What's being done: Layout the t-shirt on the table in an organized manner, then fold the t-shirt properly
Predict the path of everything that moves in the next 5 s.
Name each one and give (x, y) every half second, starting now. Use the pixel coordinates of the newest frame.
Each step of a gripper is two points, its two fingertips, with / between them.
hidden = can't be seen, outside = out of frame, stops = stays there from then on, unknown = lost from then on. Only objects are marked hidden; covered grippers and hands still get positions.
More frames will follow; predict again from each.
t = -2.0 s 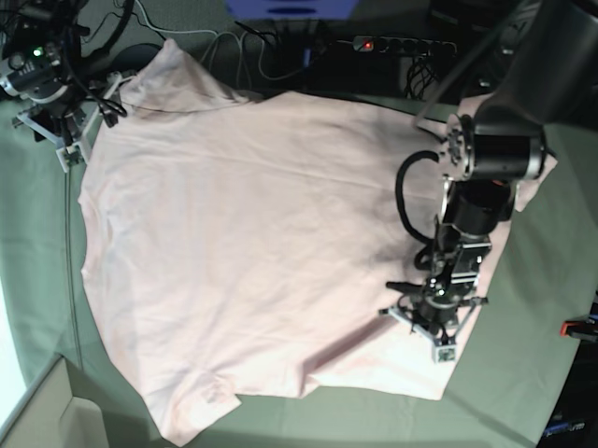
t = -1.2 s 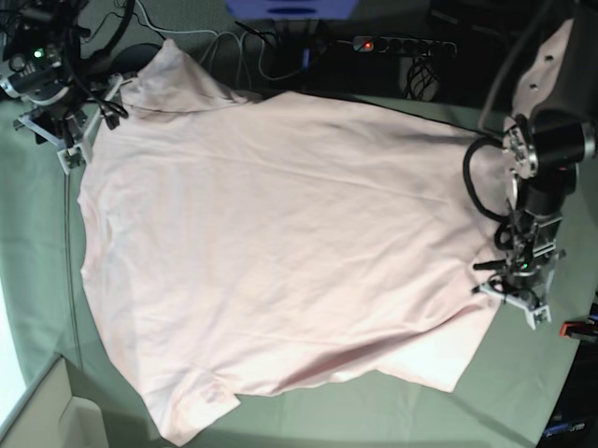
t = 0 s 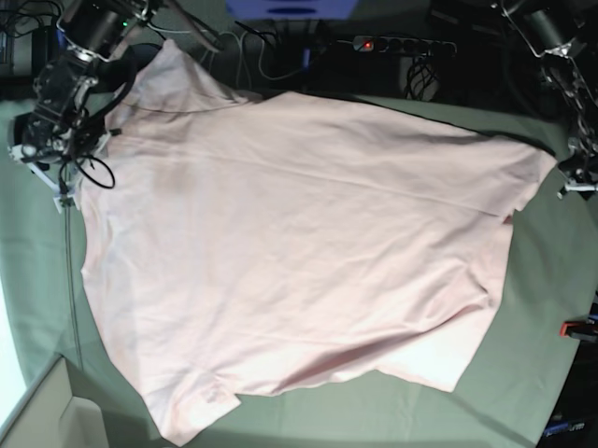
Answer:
robot's left gripper: outside/(583, 191) outside/(592, 187) outside (595, 152)/(581, 169) (585, 145)/(560, 177) (533, 117)/(500, 141) (527, 107)/(494, 128) (517, 117)/(508, 123) (514, 132)/(512, 133) stops
robot's right gripper: (95, 145)/(65, 150) (104, 157)/(74, 161) (102, 156)/(100, 156) (71, 157)/(68, 157) (52, 152)/(24, 151) (51, 135)/(21, 134) (50, 129)/(20, 129) (52, 114)/(21, 113) (71, 93)/(39, 94) (113, 83)/(82, 84) (125, 82)/(98, 83)

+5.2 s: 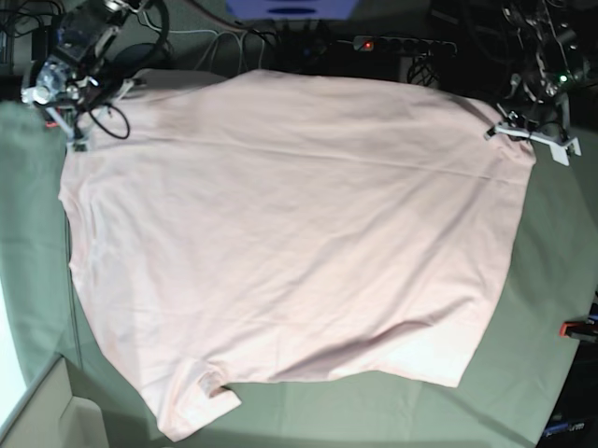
robot's left gripper: (513, 134)/(512, 135) (521, 149)/(519, 150) (521, 149)/(519, 150) (521, 150)/(519, 151) (522, 150)/(520, 151) (522, 150)/(521, 151) (522, 150)/(520, 151) (522, 149)/(521, 150) (522, 149)/(520, 150) (522, 149)/(520, 150) (523, 154)/(521, 155)
robot's right gripper: (98, 93)/(98, 94) (66, 124)/(65, 124) (108, 91)/(79, 95) (126, 83)/(91, 87) (119, 100)/(111, 100) (92, 116)/(91, 116) (113, 83)/(83, 85) (112, 81)/(78, 80) (118, 87)/(86, 84) (109, 88)/(108, 88) (79, 120)/(78, 120)

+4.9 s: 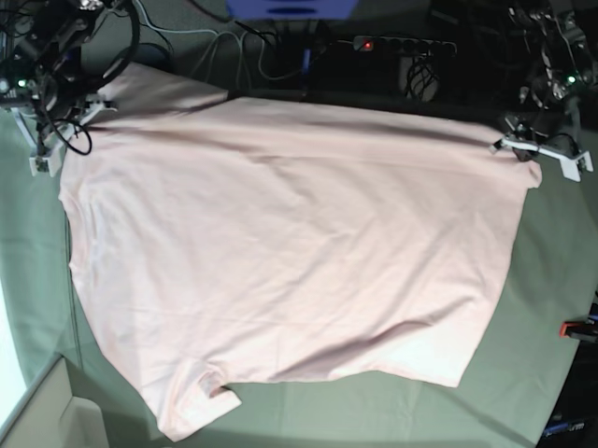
pale pink t-shirt: (280, 239) (280, 238) (279, 236) (279, 238) (279, 241) (279, 248) stops
robot's left gripper: (523, 154)/(521, 155) (526, 160)/(524, 161) (530, 170)/(528, 171) (531, 175)/(529, 176) (531, 175)/(529, 176) (525, 189)/(523, 190) (520, 182)/(518, 183) stops
robot's right gripper: (79, 121)/(78, 121) (76, 137)/(75, 137) (91, 129)/(90, 129) (103, 116)/(76, 115) (95, 138)/(93, 138) (79, 186)/(78, 186) (80, 162)/(52, 157) (95, 115)/(64, 112) (121, 110)/(90, 107) (124, 104)/(118, 104) (104, 137)/(102, 137)

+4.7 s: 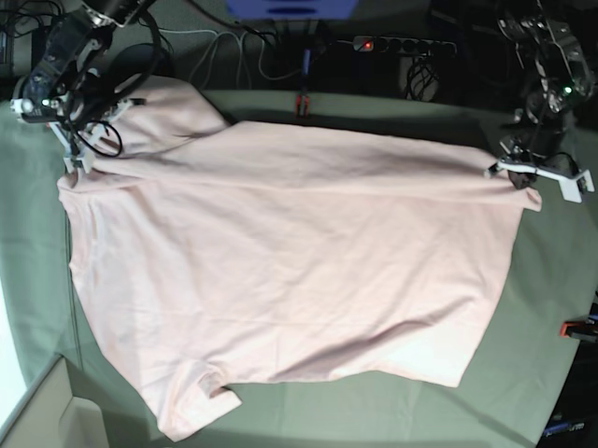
pale pink t-shirt: (278, 252) (278, 250) (279, 238) (279, 241) (277, 258) (276, 269) (276, 274) stops
robot's left gripper: (519, 182)/(518, 183) (519, 181)/(517, 182) (519, 157)/(518, 158) (518, 161)/(516, 162) (519, 192)/(518, 193) (515, 216)/(514, 217) (507, 229)/(505, 230) (511, 226)/(504, 232) (549, 213)/(522, 237) (542, 189)/(521, 212) (532, 191)/(518, 206)
robot's right gripper: (123, 105)/(122, 104) (87, 137)/(85, 136) (90, 95)/(89, 95) (79, 123)/(77, 122) (72, 175)/(70, 175) (80, 199)/(79, 198) (93, 223)/(91, 222) (96, 235)/(94, 235) (99, 209)/(74, 205) (106, 190)/(81, 186) (105, 186)/(80, 183)

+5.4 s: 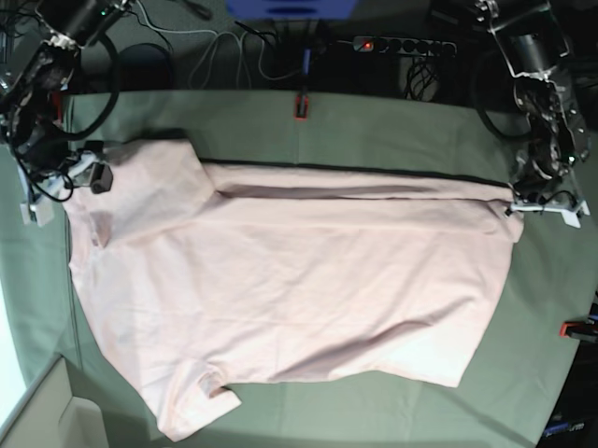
robot's right gripper: (106, 182)/(81, 179) (115, 162)/(90, 159) (112, 161)/(97, 158) (81, 177)/(81, 177) (66, 179)/(59, 177) (91, 165)/(70, 160) (84, 171)/(83, 171) (71, 209)/(70, 209) (106, 270)/(95, 269) (82, 204)/(54, 198) (97, 176)/(72, 169)

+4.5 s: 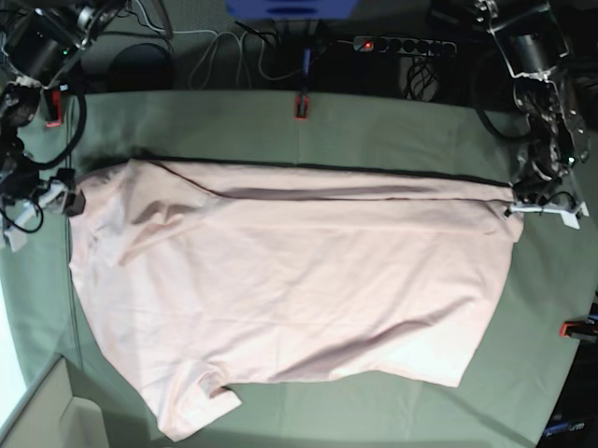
pale pink t-shirt: (277, 279) (276, 278) (275, 290) (274, 312) (274, 284) (275, 258) (276, 233) stops
robot's left gripper: (522, 202)/(521, 203) (523, 201)/(522, 202) (525, 204)/(524, 205) (541, 246)/(540, 247) (537, 217)/(536, 217) (542, 158)/(541, 159) (533, 138)/(532, 139) (540, 132)/(526, 145) (578, 192)/(550, 219) (551, 293)/(518, 319) (526, 263)/(489, 278)
robot's right gripper: (81, 208)/(54, 203) (97, 176)/(73, 169) (86, 166)/(84, 166) (35, 245)/(33, 244) (43, 199)/(41, 199) (57, 137)/(55, 137) (62, 127)/(61, 127) (61, 121)/(45, 120) (42, 220)/(21, 219) (110, 320)/(90, 319) (95, 295)/(77, 291)

